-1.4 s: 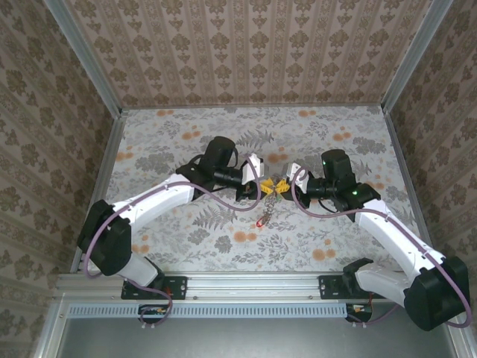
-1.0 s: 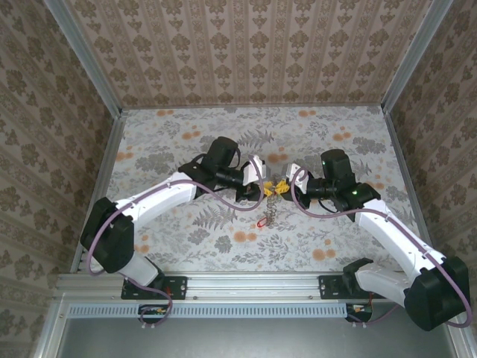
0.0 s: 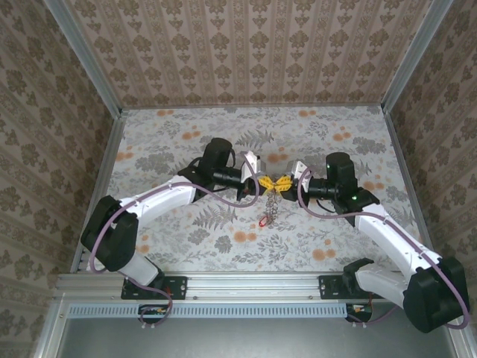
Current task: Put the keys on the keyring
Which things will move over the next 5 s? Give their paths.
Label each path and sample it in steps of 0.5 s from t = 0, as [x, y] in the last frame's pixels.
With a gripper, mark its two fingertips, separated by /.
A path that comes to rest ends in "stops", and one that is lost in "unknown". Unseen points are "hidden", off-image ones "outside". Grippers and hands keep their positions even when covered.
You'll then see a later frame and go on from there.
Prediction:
key with red tag: [263, 221] [263, 222] [261, 223] [261, 224] [262, 224] [262, 223] [262, 223] [262, 222] [254, 214] [269, 219] [261, 215]

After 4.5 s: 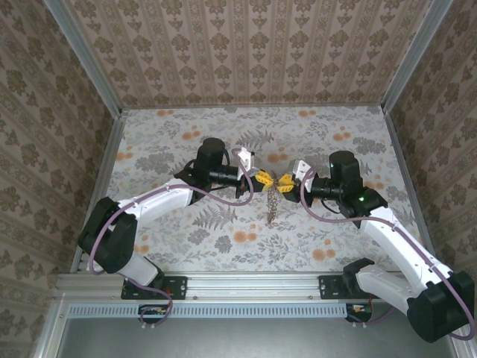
metal disc with keyrings: [273, 197] [268, 195] [267, 198] [265, 200] [268, 205] [272, 209] stops
key with red tag: [269, 219] [261, 215] [259, 218] [257, 222] [253, 222] [248, 222] stops
robot's left gripper: [272, 183]/[272, 183] [272, 182]/[272, 182] [270, 186]/[270, 186] [265, 188]/[265, 188] [273, 191]/[273, 191] [290, 203]/[290, 203] [284, 192]/[286, 198] [205, 154]/[224, 169] [157, 166]/[183, 171] [150, 171]/[175, 174] [149, 167]/[174, 169]
robot's right gripper: [278, 188]/[279, 182] [275, 184]/[275, 183] [278, 181]/[279, 180] [287, 183]/[288, 180] [298, 179]/[301, 176] [322, 176]/[329, 176] [331, 178]/[348, 179] [325, 175]/[348, 175] [316, 171]/[340, 167] [315, 168]/[340, 166] [319, 163]/[345, 164]

